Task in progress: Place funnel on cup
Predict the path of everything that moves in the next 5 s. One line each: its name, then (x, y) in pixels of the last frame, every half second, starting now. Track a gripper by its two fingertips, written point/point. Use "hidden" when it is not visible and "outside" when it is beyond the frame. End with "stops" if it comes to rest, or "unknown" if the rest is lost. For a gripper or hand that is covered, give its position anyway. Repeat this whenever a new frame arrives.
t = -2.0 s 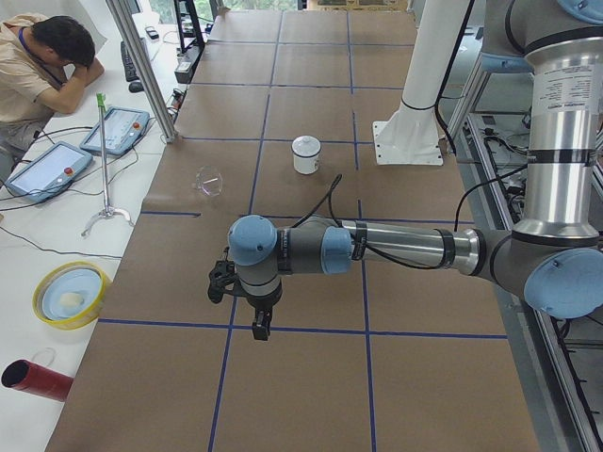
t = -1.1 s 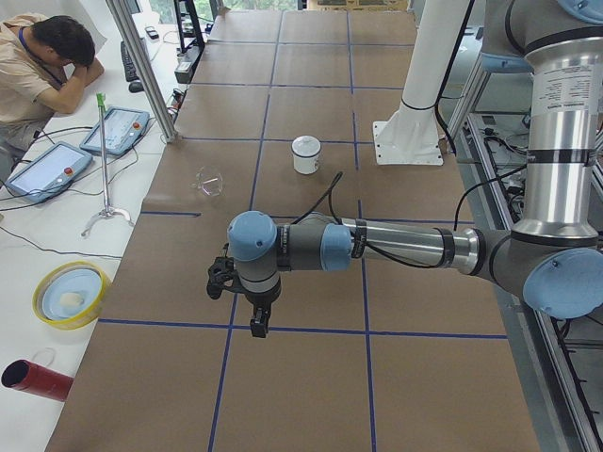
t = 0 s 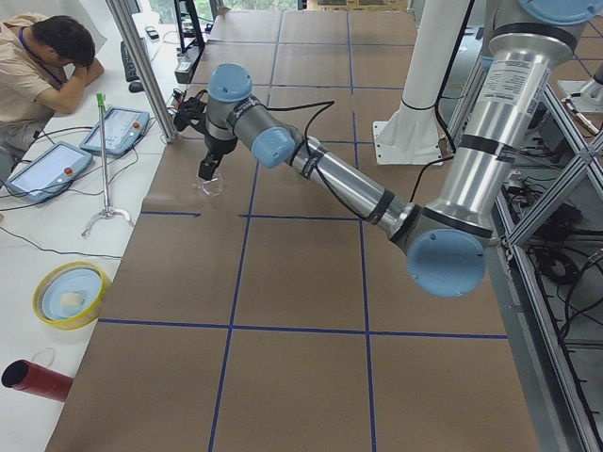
robot's left gripper: (216, 171)/(230, 148) (262, 143)/(265, 121) (296, 131)/(294, 114) (305, 141)/(302, 125) (305, 145)/(303, 129) (305, 149)/(302, 133) (306, 150)/(304, 134) (307, 148)/(305, 137) (307, 145)/(306, 139) (306, 142)/(305, 136) (303, 140)/(304, 133)

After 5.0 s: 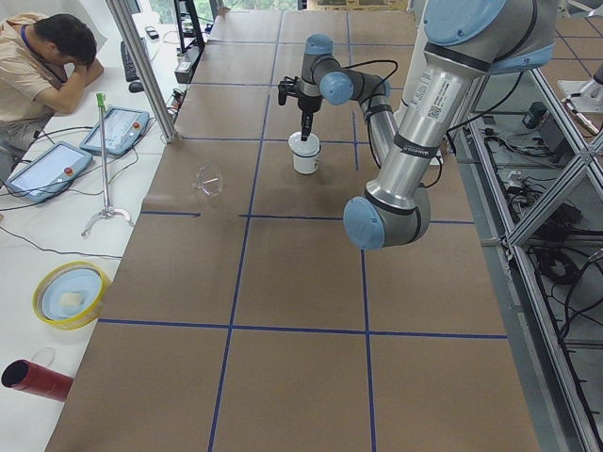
white round lid: (303, 142) (302, 170) (301, 197) stops
robot's left gripper: (304, 141)/(304, 134) (307, 173)/(308, 167) (301, 196)/(303, 189) (301, 197)/(303, 190) (301, 197)/(302, 191) (300, 200)/(302, 193) (299, 200)/(301, 193) (289, 189)/(292, 170) (270, 164)/(262, 143) (247, 154)/(231, 135) (230, 168)/(212, 151)

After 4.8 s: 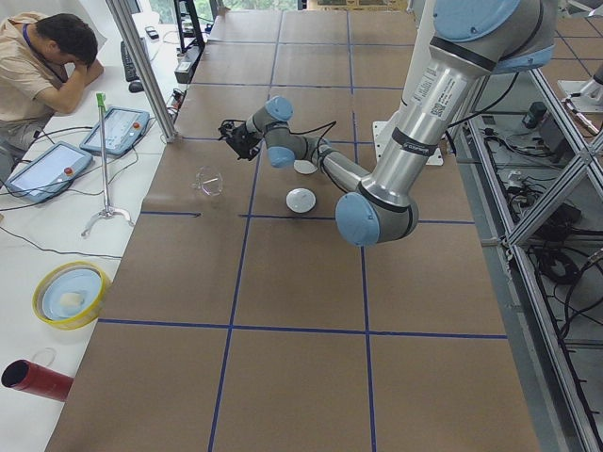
clear funnel: (208, 182) (208, 182) (208, 182) (206, 178) (204, 174) (206, 158) (224, 137) (262, 123) (299, 109) (303, 118) (303, 130)
robot's left gripper: (236, 161)/(219, 143) (222, 175)/(205, 159) (211, 181)/(193, 165) (206, 179)/(193, 166) (198, 170)/(197, 169) (198, 138)/(197, 137) (226, 95)/(226, 95) (262, 76)/(262, 75) (294, 96)/(294, 95) (299, 114)/(298, 113) (294, 125)/(294, 124)

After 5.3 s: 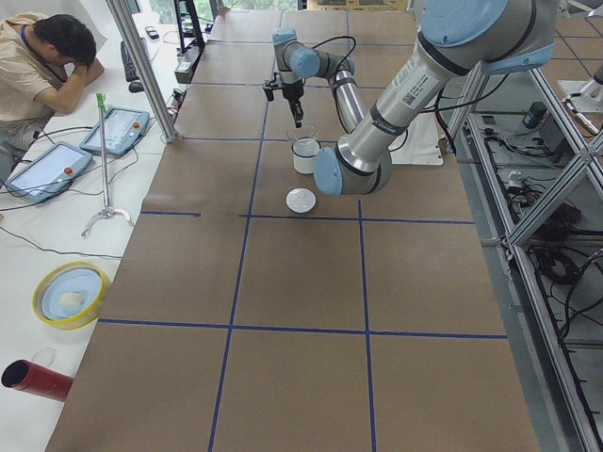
robot's left gripper: (300, 130)/(300, 129) (306, 136)/(306, 135) (306, 136)/(306, 136) (306, 139)/(305, 136) (303, 139)/(300, 128) (272, 138)/(274, 120) (239, 215)/(249, 192) (253, 322)/(265, 289) (268, 343)/(278, 307) (262, 339)/(273, 303) (261, 335)/(273, 300)

